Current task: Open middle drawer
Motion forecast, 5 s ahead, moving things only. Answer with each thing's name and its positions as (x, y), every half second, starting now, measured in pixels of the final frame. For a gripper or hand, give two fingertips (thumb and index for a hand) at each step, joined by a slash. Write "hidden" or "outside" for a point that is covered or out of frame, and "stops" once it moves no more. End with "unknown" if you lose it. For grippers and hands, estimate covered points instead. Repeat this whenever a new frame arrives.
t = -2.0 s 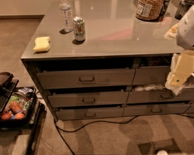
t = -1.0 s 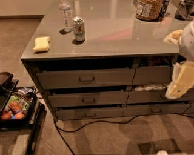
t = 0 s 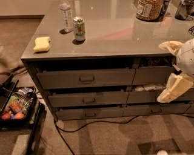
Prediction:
robot gripper: (159, 46)/(158, 101) (142, 49)/(139, 96) (113, 53)/(107, 90) (106, 51)/(100, 87) (105, 52)/(100, 87) (97, 68)/(93, 100) (90, 84)/(85, 112) (91, 90)/(85, 118) (90, 91)/(85, 118) (100, 86)/(101, 115) (107, 87)/(112, 116)
human hand: outside (53, 2)/(59, 1) (90, 2)/(95, 1) (102, 2)/(107, 1) outside outside outside outside outside outside outside

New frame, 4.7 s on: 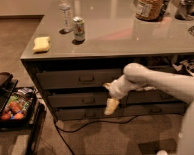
robot gripper: (104, 85)/(106, 114) (109, 88)/(115, 117) (115, 91)/(124, 121) (112, 95)/(120, 125) (109, 99)/(117, 130) (109, 99)/(116, 129) (110, 94)/(116, 123) (110, 91)/(115, 117) (109, 89)/(114, 115) (109, 88)/(113, 113) (108, 87)/(112, 112)

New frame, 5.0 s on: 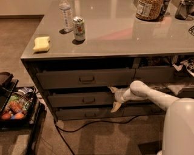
grey drawer with metal handle: (88, 99) (88, 99) (88, 99) (88, 99) (88, 99) (88, 99) (88, 99) (88, 101) (88, 101) (88, 103) (88, 105)
robot gripper: (108, 87)/(112, 112) (108, 87)/(111, 112) (108, 87)/(111, 112) (109, 87)/(111, 111) (109, 87)/(112, 110) (109, 88)/(111, 109) (108, 91)/(109, 106) (108, 94)/(108, 104) (108, 96)/(109, 105) (109, 99)/(110, 111) (109, 102)/(111, 117)

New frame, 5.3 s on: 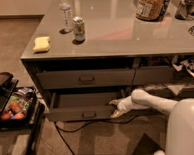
grey drawer with metal handle: (88, 106) (88, 107) (88, 110) (88, 112) (88, 114) (88, 116) (88, 118) (88, 121) (88, 122) stops
robot gripper: (109, 104)/(111, 117) (109, 106)/(111, 121) (110, 110)/(111, 126) (110, 114)/(111, 131) (110, 119)/(111, 135) (111, 123)/(111, 139) (112, 126)/(111, 144) (112, 131)/(111, 149) (112, 134)/(110, 153) (112, 134)/(111, 154) (113, 128)/(113, 154)

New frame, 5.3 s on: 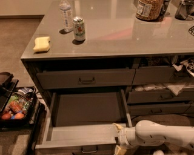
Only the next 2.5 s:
robot gripper: (113, 124)/(115, 154) (112, 120)/(113, 154) (110, 111)/(112, 147) (110, 97)/(113, 133) (119, 85)/(120, 122) (126, 78)/(125, 116)

